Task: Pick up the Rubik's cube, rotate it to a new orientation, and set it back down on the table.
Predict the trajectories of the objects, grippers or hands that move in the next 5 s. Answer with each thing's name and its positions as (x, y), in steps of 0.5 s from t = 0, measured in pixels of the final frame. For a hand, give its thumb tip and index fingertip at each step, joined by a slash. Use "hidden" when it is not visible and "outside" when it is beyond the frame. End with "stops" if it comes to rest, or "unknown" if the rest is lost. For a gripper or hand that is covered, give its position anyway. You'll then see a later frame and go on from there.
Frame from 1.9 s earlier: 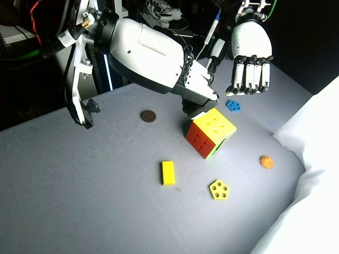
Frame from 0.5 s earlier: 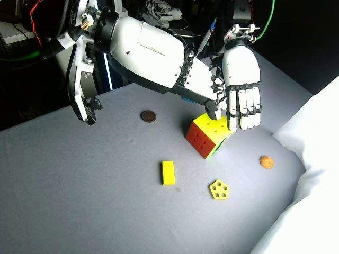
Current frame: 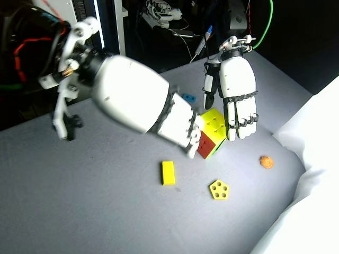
Rubik's cube: (210, 133) (210, 133) (210, 133) (210, 133) (210, 133) (210, 133) (209, 133) (209, 129) (210, 122) (211, 115) (212, 113)
left robot hand: (177, 123)/(202, 123) (190, 114)/(216, 109) (190, 116)/(216, 110) (188, 119)/(213, 113) (188, 119)/(213, 112) (188, 119)/(213, 112) (187, 118)/(211, 112) (184, 114)/(211, 108) (180, 109)/(211, 102) (177, 103)/(211, 95) (174, 102)/(208, 95)
right robot hand: (208, 108)/(231, 140) (208, 110)/(234, 141) (207, 110)/(235, 144) (203, 112)/(233, 147) (203, 115)/(233, 150) (204, 115)/(233, 151) (204, 113)/(231, 149) (203, 108)/(230, 144) (202, 100)/(232, 138) (201, 93)/(234, 132) (202, 92)/(236, 131)

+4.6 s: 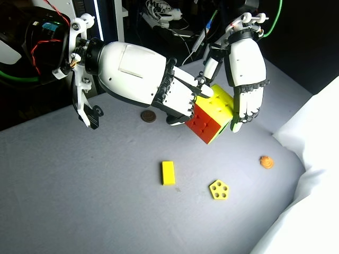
Rubik's cube: (211, 113) (212, 113) (213, 113) (216, 113) (219, 113) (221, 113) (223, 113) (220, 112) (222, 112) (225, 113) (226, 114)
left robot hand: (176, 102)/(211, 94) (174, 102)/(207, 96) (172, 103)/(203, 97) (168, 104)/(197, 99) (171, 106)/(198, 102) (172, 108)/(198, 104) (173, 110)/(199, 106) (174, 107)/(201, 104) (176, 110)/(203, 105) (174, 115)/(199, 113) (174, 116)/(200, 115)
right robot hand: (201, 91)/(234, 131) (202, 92)/(236, 131) (202, 93)/(238, 131) (203, 96)/(240, 131) (206, 97)/(243, 130) (207, 98)/(246, 130) (208, 98)/(248, 130) (204, 97)/(244, 131) (206, 98)/(247, 130) (209, 98)/(251, 130) (210, 99)/(252, 129)

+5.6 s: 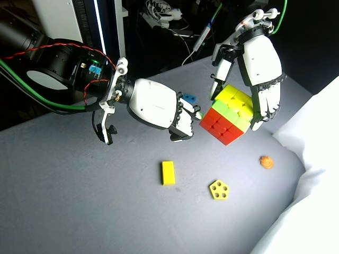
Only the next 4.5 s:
Rubik's cube: (228, 114) (228, 114) (227, 114) (219, 114) (206, 119) (201, 125) (199, 126) stops
left robot hand: (175, 118)/(201, 116) (175, 121)/(201, 122) (175, 123)/(202, 126) (178, 126)/(211, 127) (186, 138)/(231, 136) (188, 125)/(224, 117) (188, 119)/(217, 113) (187, 118)/(213, 115) (183, 115)/(210, 113) (172, 91)/(190, 90)
right robot hand: (211, 99)/(254, 129) (212, 99)/(254, 129) (211, 99)/(252, 129) (203, 98)/(242, 130) (192, 101)/(226, 131) (190, 103)/(220, 135) (189, 105)/(217, 138) (186, 102)/(219, 140) (183, 93)/(234, 132) (179, 80)/(230, 122)

